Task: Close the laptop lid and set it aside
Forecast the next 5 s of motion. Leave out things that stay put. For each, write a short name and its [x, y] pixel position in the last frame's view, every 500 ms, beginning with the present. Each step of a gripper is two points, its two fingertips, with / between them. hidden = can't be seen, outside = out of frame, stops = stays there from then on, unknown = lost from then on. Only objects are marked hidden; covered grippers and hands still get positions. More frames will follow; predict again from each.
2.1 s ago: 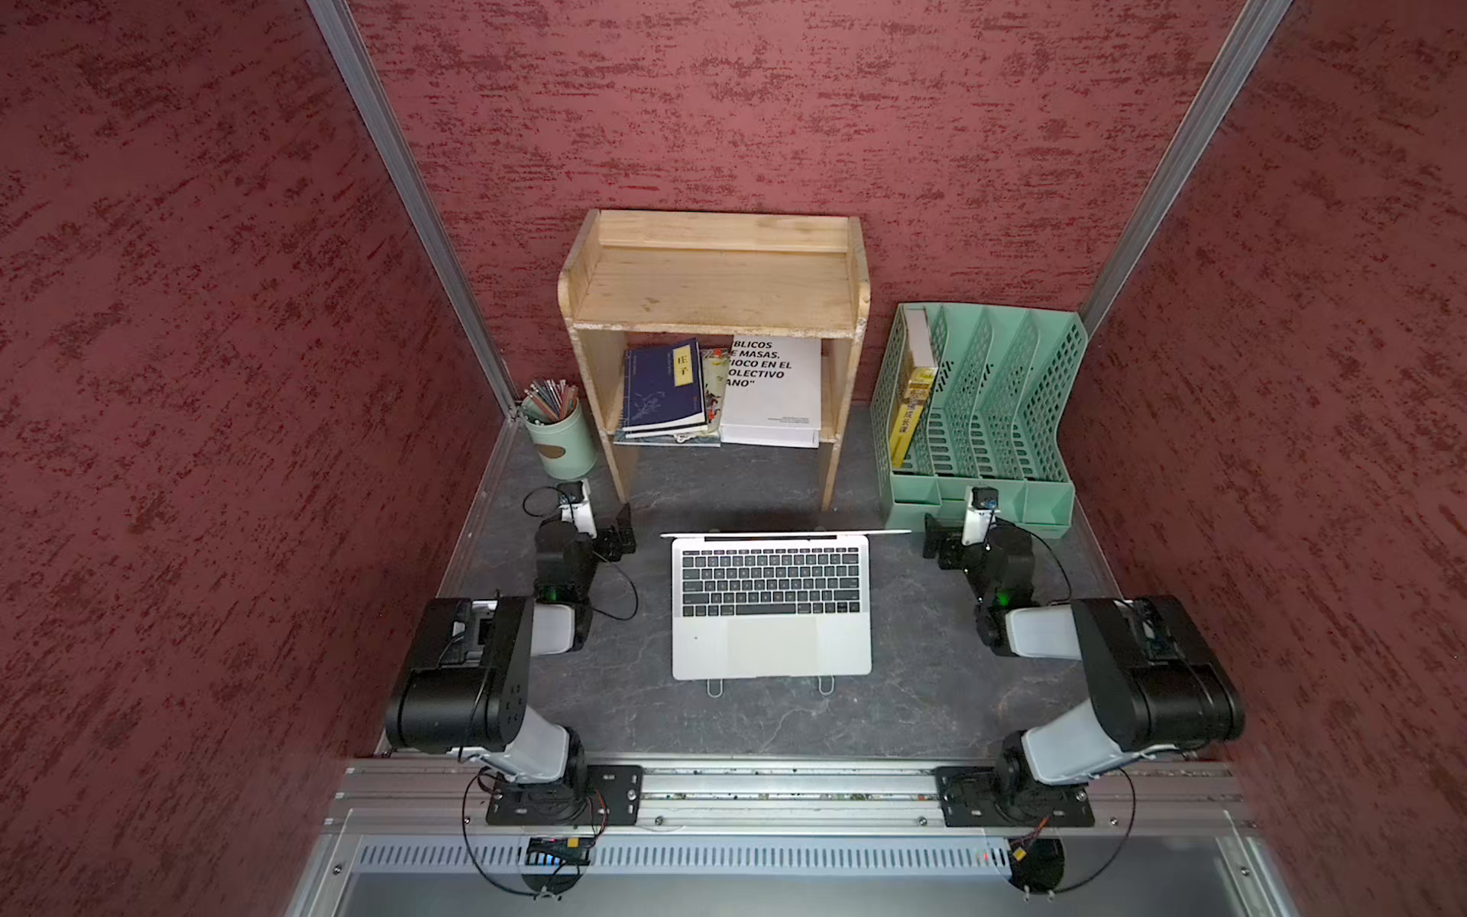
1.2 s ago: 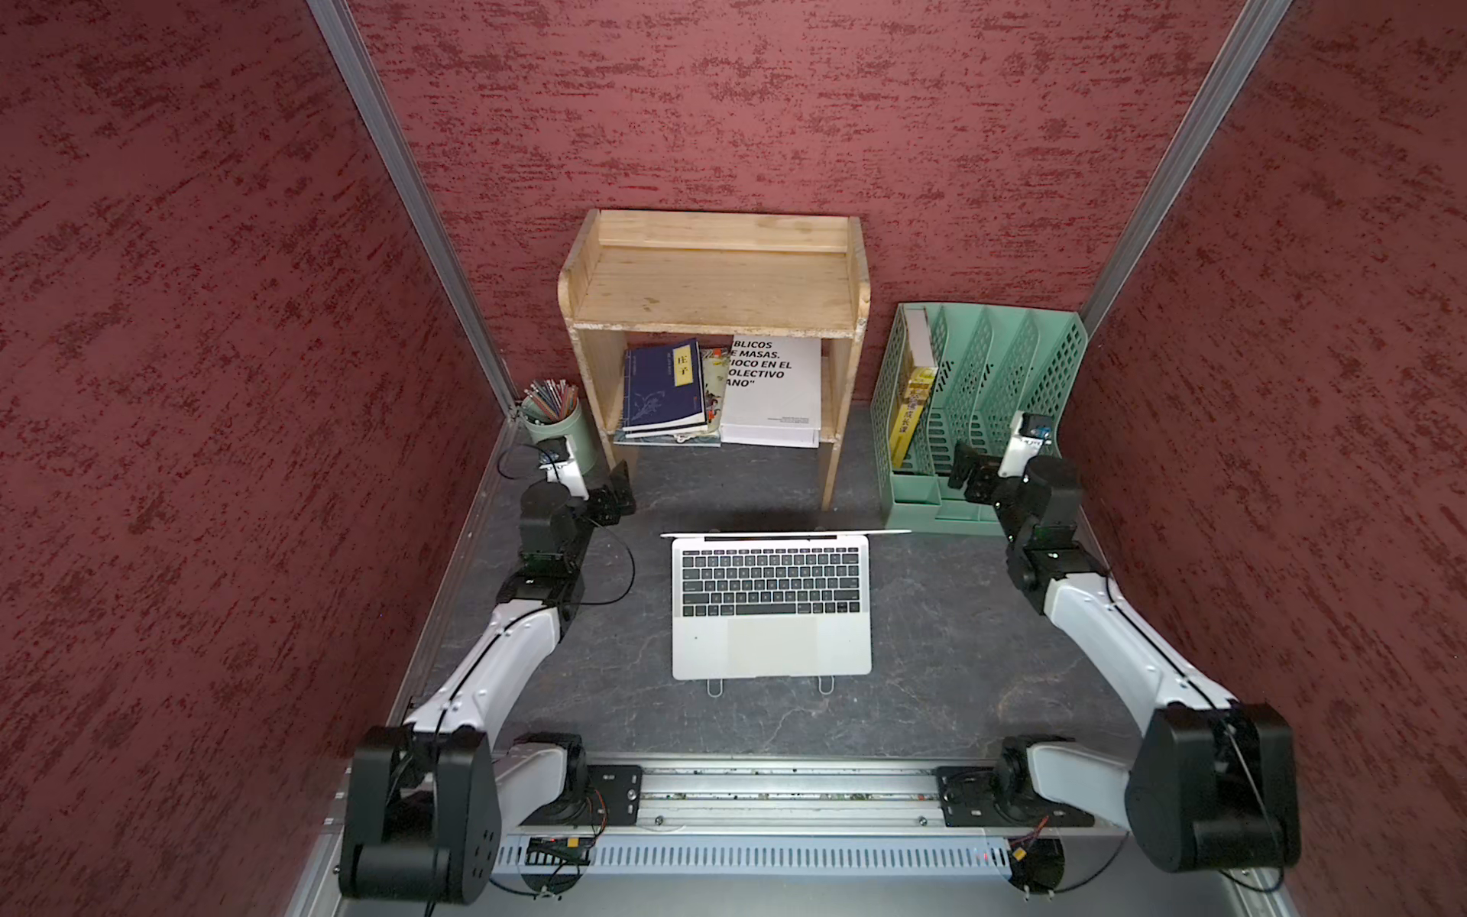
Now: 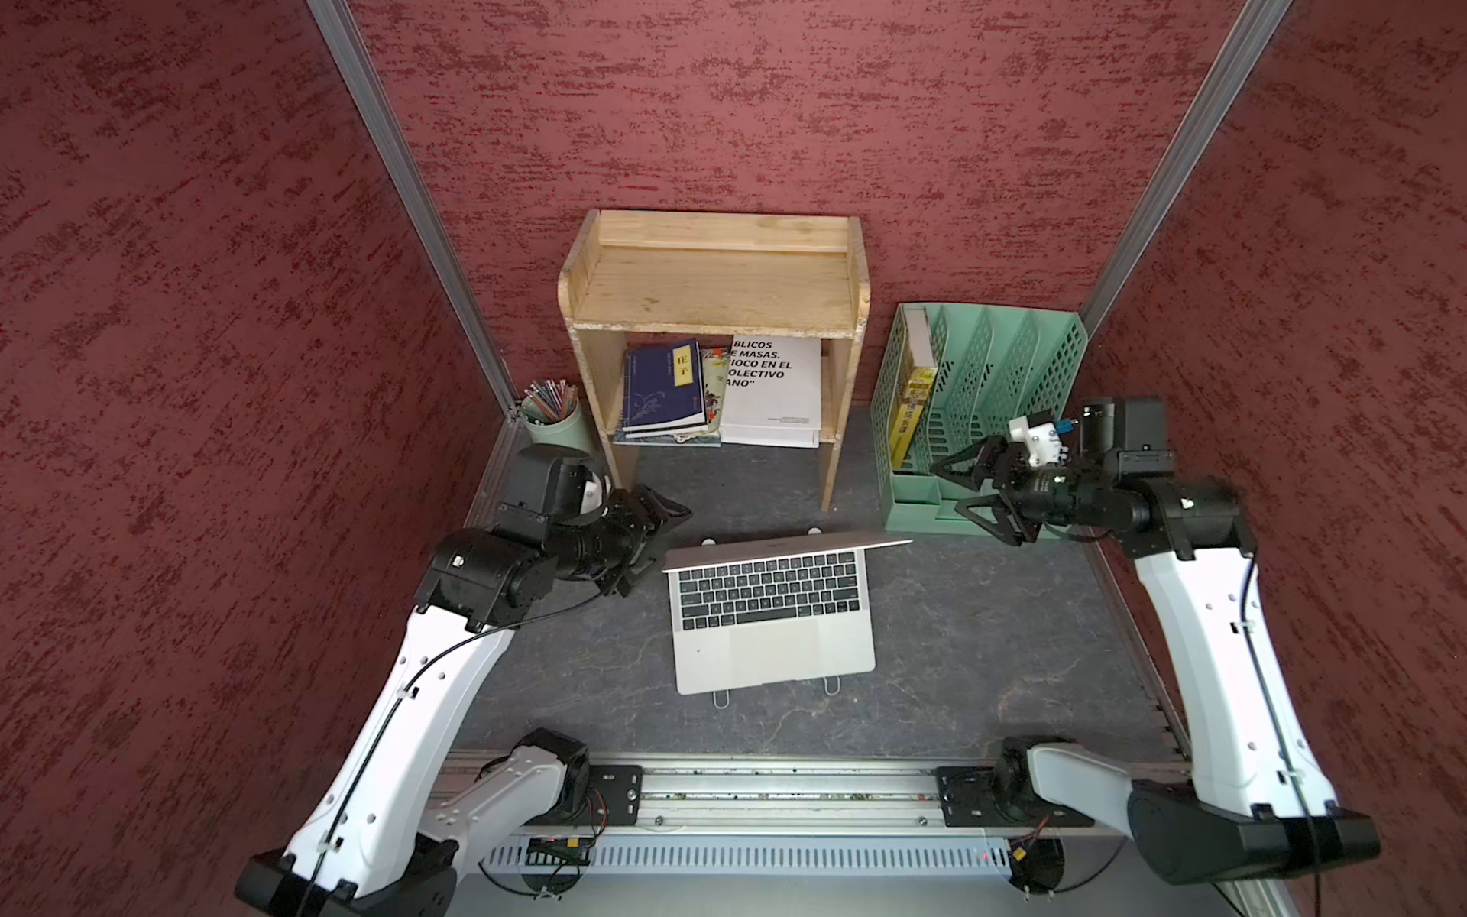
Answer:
robot's left gripper: [665, 557]/[690, 514] [668, 581]/[692, 534] [626, 562]/[644, 509] [633, 605]/[650, 544] [671, 619]/[691, 559] [693, 601]/[708, 553] [694, 622]/[707, 581] [680, 657]/[697, 608] [669, 677]/[688, 627] [669, 682]/[688, 629] [655, 724]/[685, 666]
robot's right gripper: [933, 468]/[956, 506] [923, 489]/[948, 532] [915, 486]/[940, 528] [889, 489]/[914, 522] [877, 505]/[903, 533] [873, 528]/[886, 541] [877, 543]/[883, 550] [880, 566]/[885, 573] [877, 575]/[896, 597] [877, 600]/[902, 627] [871, 611]/[906, 645]

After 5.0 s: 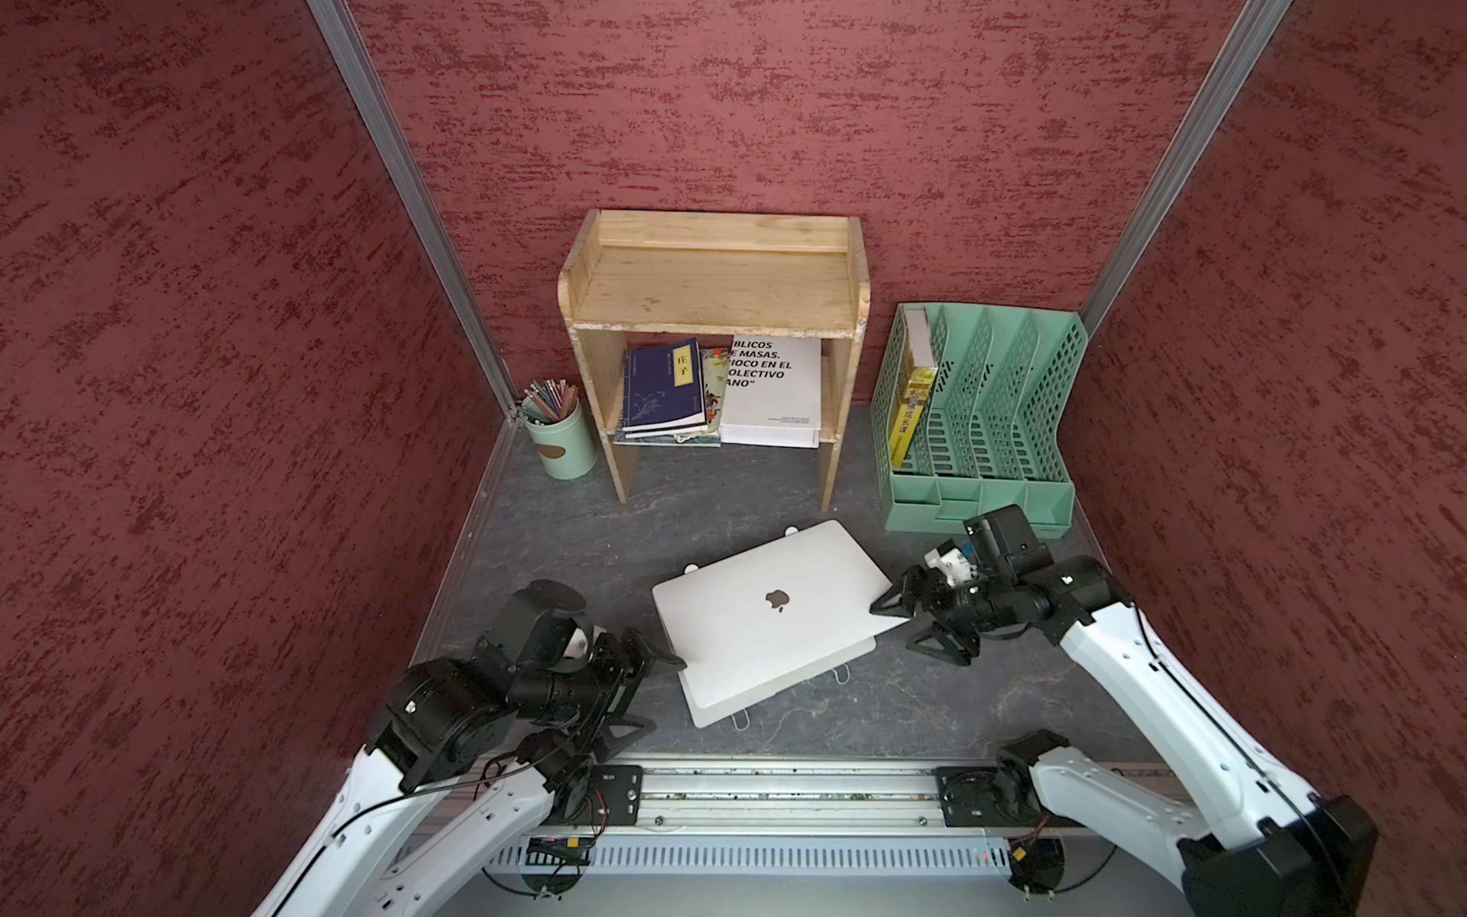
robot's left gripper: [655, 724]/[685, 666] [667, 709]/[696, 653] [688, 676]/[711, 624] [709, 667]/[731, 620] [708, 666]/[735, 625] [706, 666]/[737, 630] [703, 672]/[740, 642] [670, 630]/[708, 615] [659, 636]/[698, 631] [671, 628]/[710, 624] [675, 638]/[714, 635]
robot's right gripper: [871, 611]/[906, 645] [867, 626]/[910, 666] [866, 634]/[911, 671] [867, 634]/[912, 671] [870, 628]/[917, 665] [873, 623]/[918, 657] [871, 614]/[915, 647] [860, 584]/[901, 600] [844, 556]/[877, 553] [836, 582]/[862, 582] [832, 590]/[853, 592]

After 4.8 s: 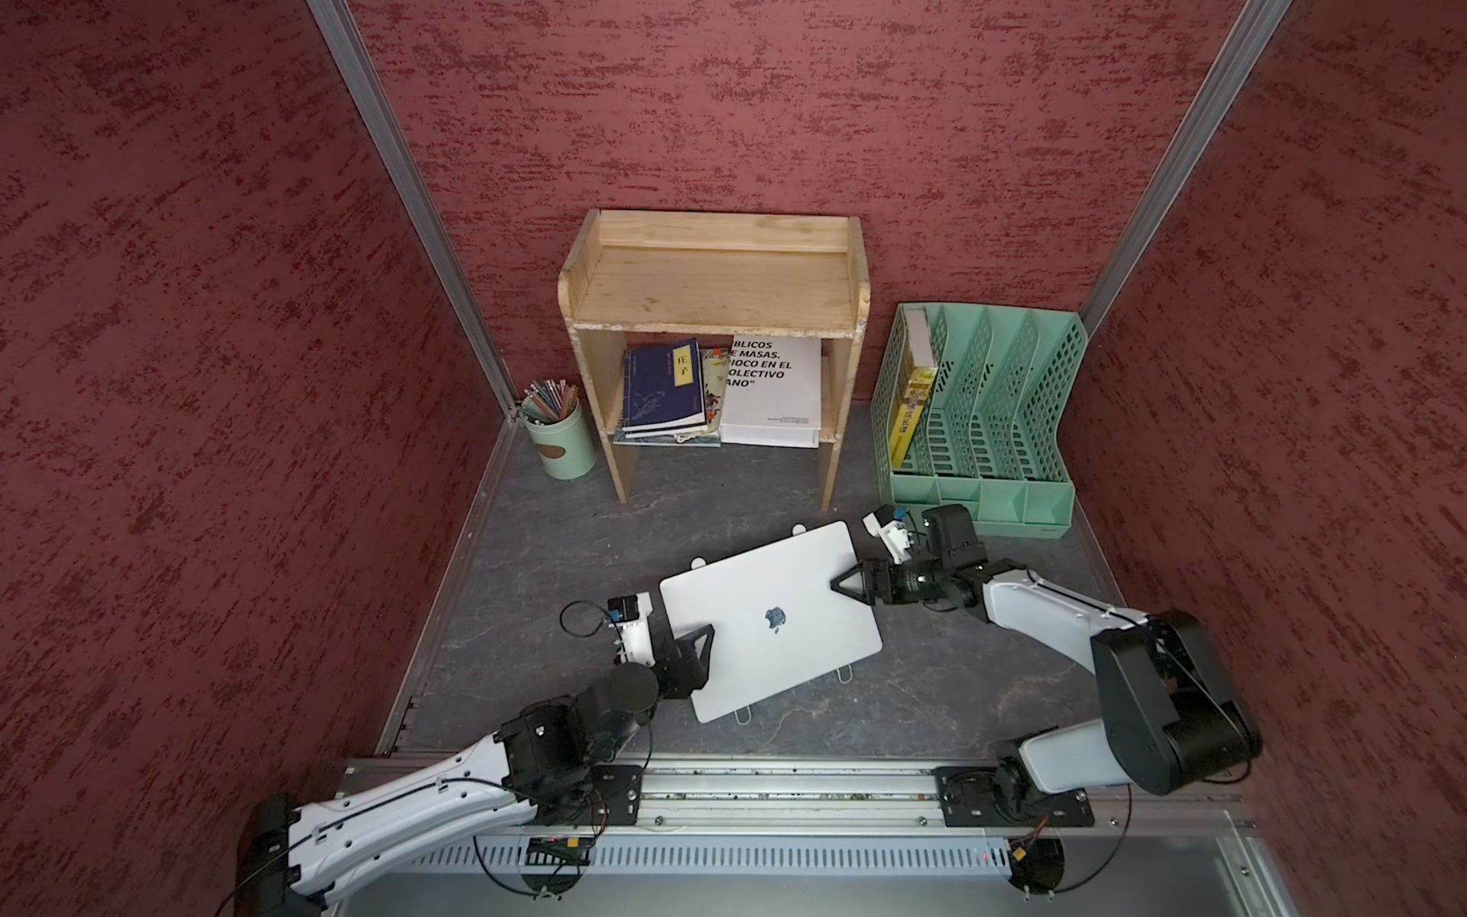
silver laptop: [773, 619] [772, 619] [768, 618] [770, 611] [770, 605] [770, 593] [766, 555] [755, 489] [748, 420] [740, 378] [730, 342]
robot's left gripper: [673, 633]/[713, 630] [675, 648]/[713, 645] [685, 641]/[709, 638] [687, 631]/[702, 628] [688, 621]/[703, 619] [683, 616]/[697, 613] [674, 577]/[689, 573] [655, 501]/[666, 494] [643, 434]/[651, 425] [641, 383]/[646, 372] [621, 340]/[623, 330]
robot's right gripper: [832, 584]/[855, 585] [832, 590]/[850, 593] [835, 591]/[847, 592] [842, 582]/[850, 583] [844, 575]/[852, 577] [845, 571]/[852, 573] [846, 529]/[851, 531] [848, 457]/[850, 462] [852, 385]/[852, 391] [850, 336]/[849, 343] [833, 306]/[833, 314]

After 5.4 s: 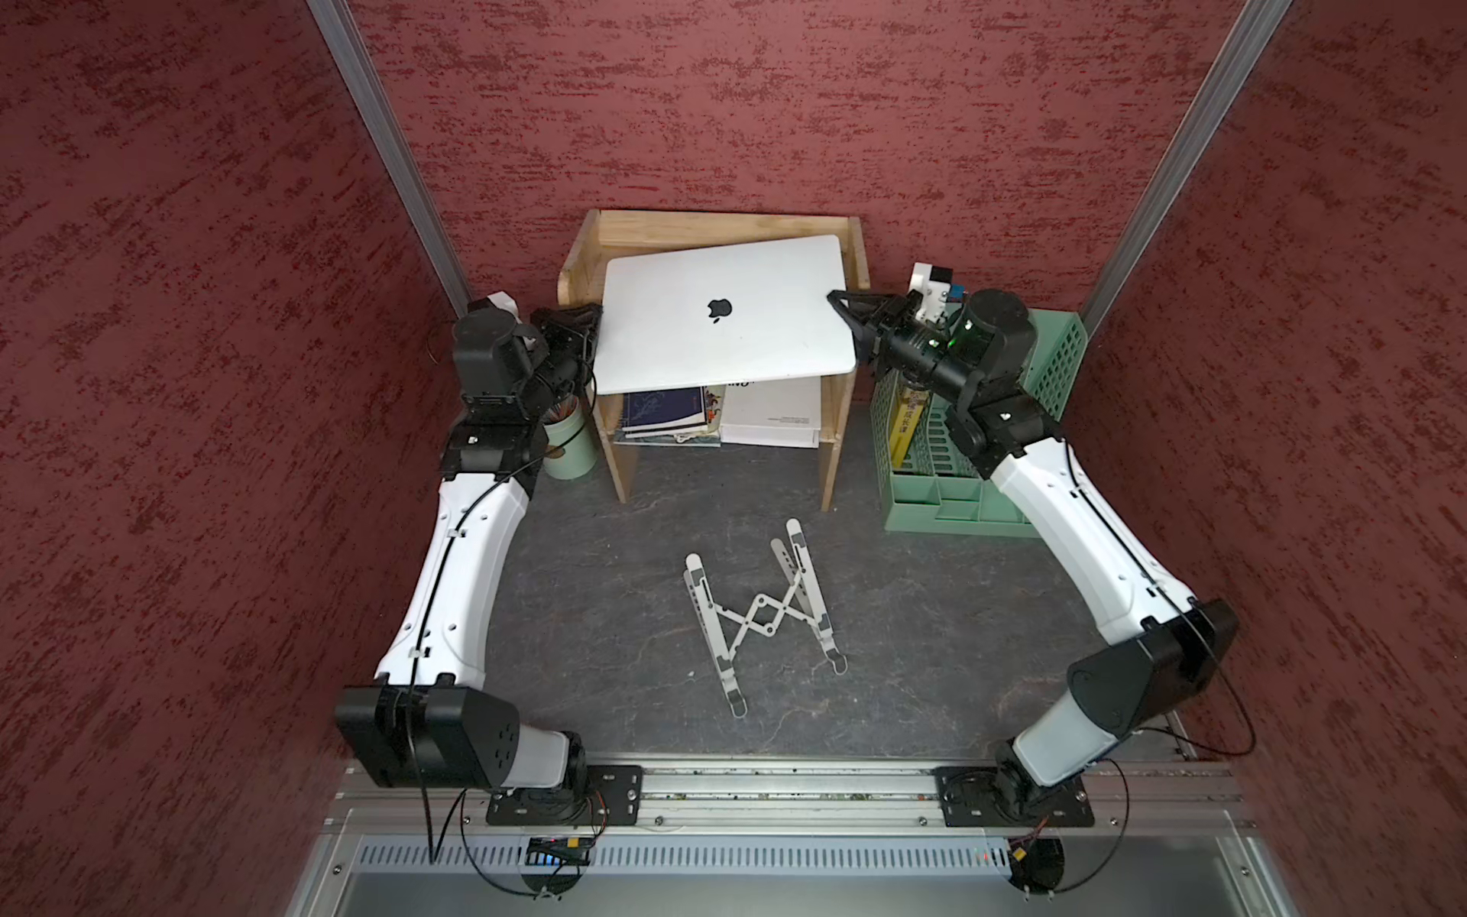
silver laptop: [722, 314] [690, 321] [658, 327] [632, 332] [630, 332] [630, 332] [630, 331] [629, 314] [646, 301] [670, 291] [678, 284]
wooden shelf: [718, 339] [704, 335] [690, 331] stops
stack of books with blue cover: [667, 390] [656, 386] [646, 382] stops
white book with black lettering: [773, 390] [759, 386] [746, 383] stops
robot's left gripper: [602, 313]/[602, 305] [646, 258]/[646, 257] [683, 232]/[683, 232] [677, 211]/[683, 192] [592, 323]/[621, 281] [589, 466]/[624, 420] [595, 392]/[615, 349] [616, 360]/[621, 342] [629, 329]/[630, 322] [659, 320]/[659, 313] [673, 318]/[674, 311]
robot's right gripper: [828, 296]/[827, 304] [746, 341]/[746, 350] [739, 334]/[738, 342] [745, 326]/[744, 335] [746, 324]/[745, 334] [746, 323]/[745, 333] [747, 323]/[745, 332] [747, 322]/[746, 331] [751, 305]/[745, 339] [767, 272]/[759, 322] [777, 274]/[774, 329]

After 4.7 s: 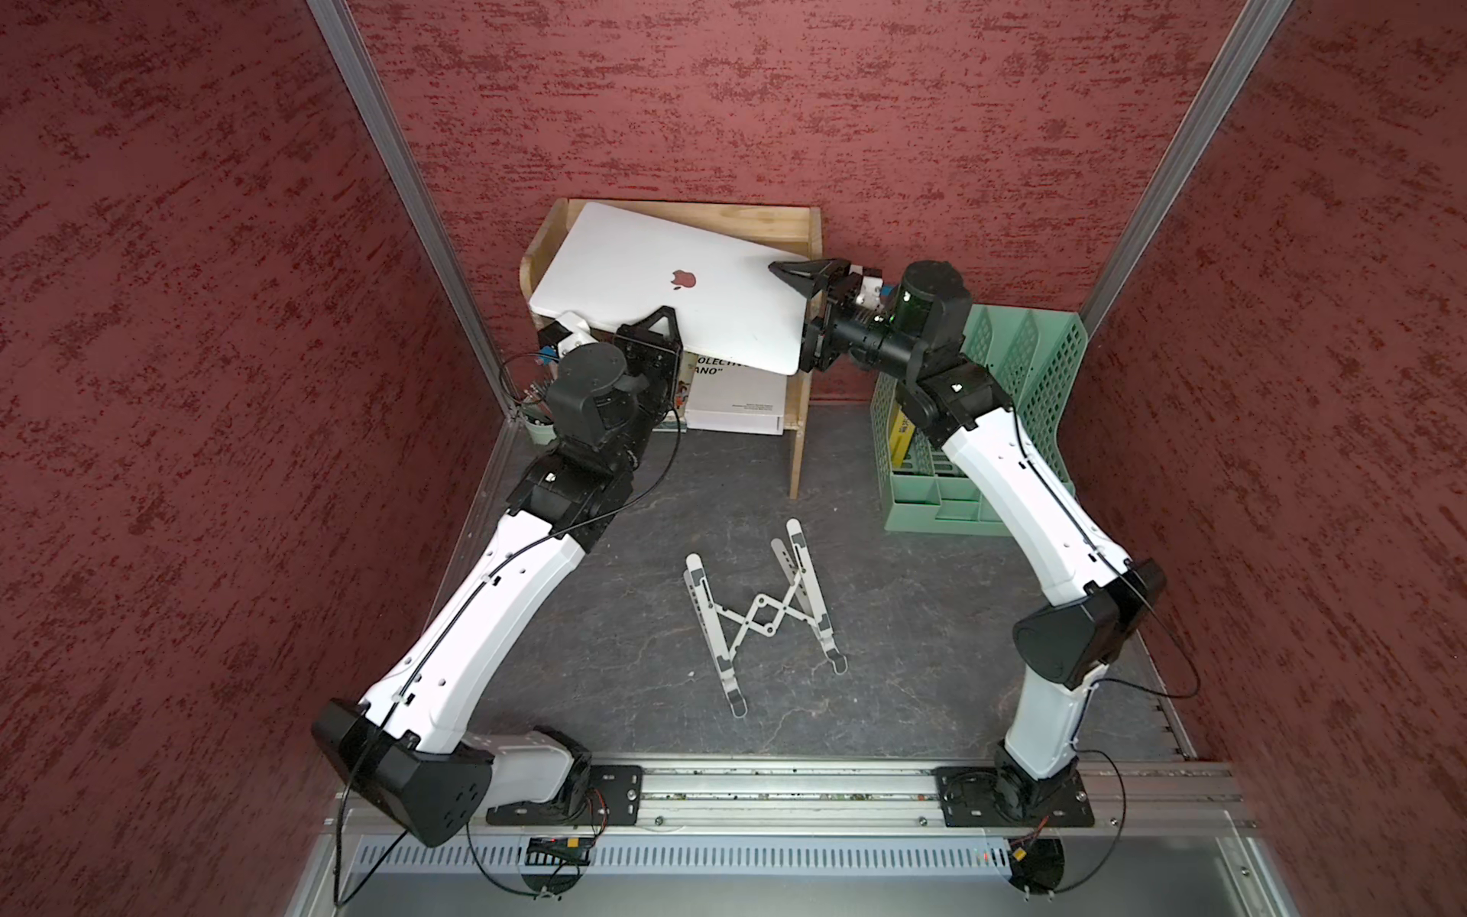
robot's left gripper: [666, 316]/[667, 308] [670, 315]/[670, 308] [668, 315]/[668, 307] [662, 306]/[661, 298] [659, 299]/[658, 290] [666, 309]/[645, 251] [668, 356]/[649, 296] [627, 457]/[656, 406] [556, 490]/[616, 468] [533, 520]/[590, 498] [556, 533]/[611, 521]
robot's right gripper: [776, 263]/[770, 317] [775, 277]/[772, 331] [770, 290]/[771, 345] [783, 304]/[786, 360] [797, 313]/[800, 368] [806, 317]/[809, 372] [813, 318]/[818, 373] [919, 345]/[959, 379] [945, 428]/[1011, 435] [945, 512]/[1006, 516] [937, 514]/[994, 518]

